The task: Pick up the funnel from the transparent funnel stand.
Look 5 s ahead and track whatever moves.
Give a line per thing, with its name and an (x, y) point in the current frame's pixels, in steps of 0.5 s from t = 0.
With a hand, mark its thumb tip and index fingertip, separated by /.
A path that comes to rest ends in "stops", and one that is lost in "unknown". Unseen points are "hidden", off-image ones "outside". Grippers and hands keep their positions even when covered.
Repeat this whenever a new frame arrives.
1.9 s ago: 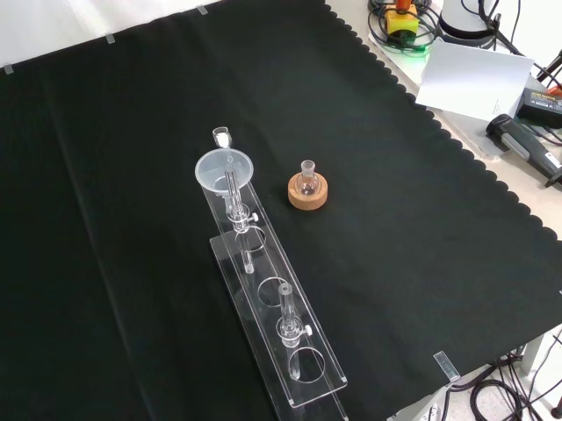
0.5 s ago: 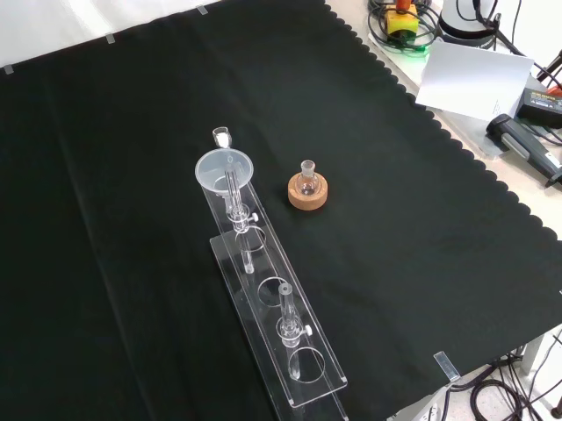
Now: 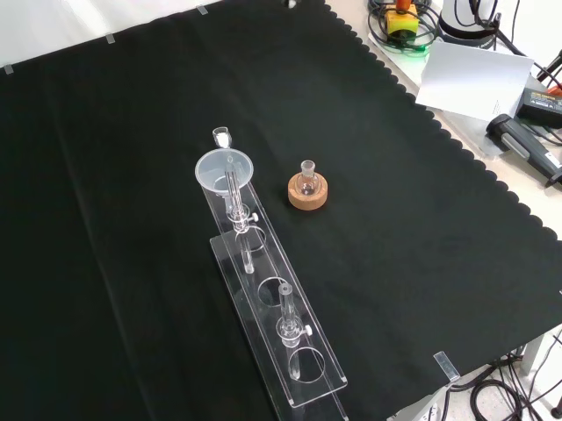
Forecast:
white five-fingered robot hand: (291, 6)/(183, 0) (249, 8)/(137, 0) (220, 44)/(104, 37) (219, 70)/(105, 73) (237, 81)/(126, 92) (248, 91)/(140, 101) (256, 102)/(148, 113) (265, 115)/(156, 126) (274, 128)/(164, 139) (288, 146)/(182, 158) (292, 161)/(185, 172)

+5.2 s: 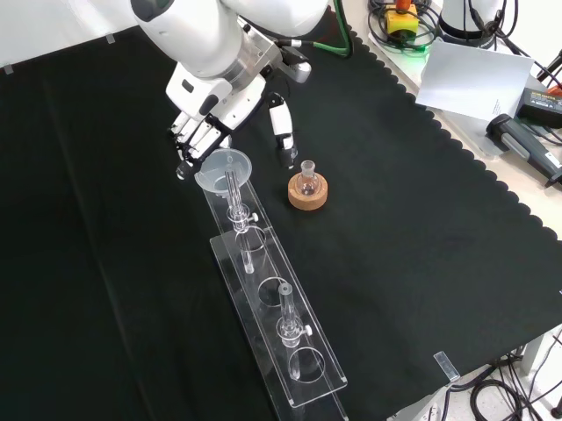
translucent plastic funnel: (223, 175) (223, 175) (223, 175) (223, 176) (222, 176) (222, 176) (222, 175) (222, 174) (217, 165) (208, 144) (204, 125)
white five-fingered robot hand: (290, 167)/(183, 176) (282, 172)/(174, 181) (271, 175)/(167, 181) (265, 178)/(166, 182) (265, 182)/(171, 186) (264, 182)/(178, 186) (262, 180)/(181, 183) (262, 179)/(180, 180) (258, 170)/(177, 170) (250, 149)/(168, 147) (247, 131)/(164, 126)

